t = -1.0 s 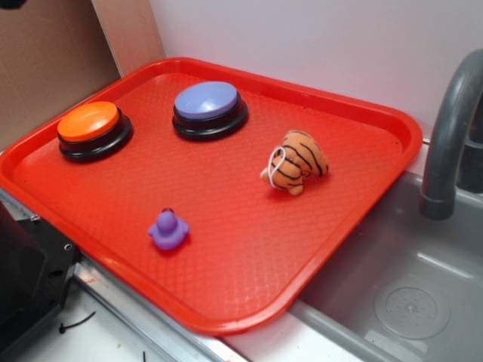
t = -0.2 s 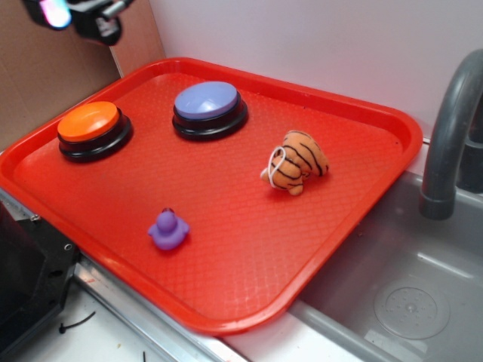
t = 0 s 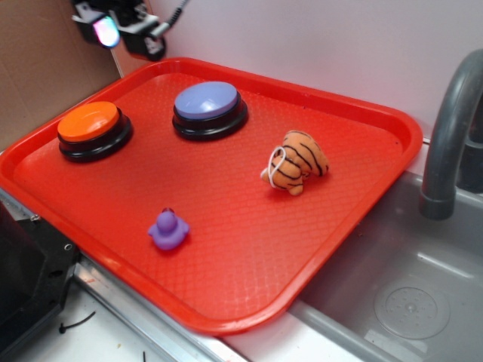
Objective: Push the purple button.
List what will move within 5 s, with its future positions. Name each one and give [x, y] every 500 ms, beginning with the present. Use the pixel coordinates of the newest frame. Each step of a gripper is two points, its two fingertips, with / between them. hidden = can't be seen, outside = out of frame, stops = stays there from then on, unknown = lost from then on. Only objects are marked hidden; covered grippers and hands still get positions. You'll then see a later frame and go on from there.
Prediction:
robot's right gripper: [125, 51]/[163, 59] [180, 81]/[214, 95] [192, 85]/[225, 100] [190, 72]/[223, 87] [185, 50]/[218, 65] [190, 86]/[221, 103] [183, 75]/[215, 92] [172, 36]/[206, 51] [184, 83]/[215, 101] [187, 89]/[217, 107] [160, 34]/[193, 48]

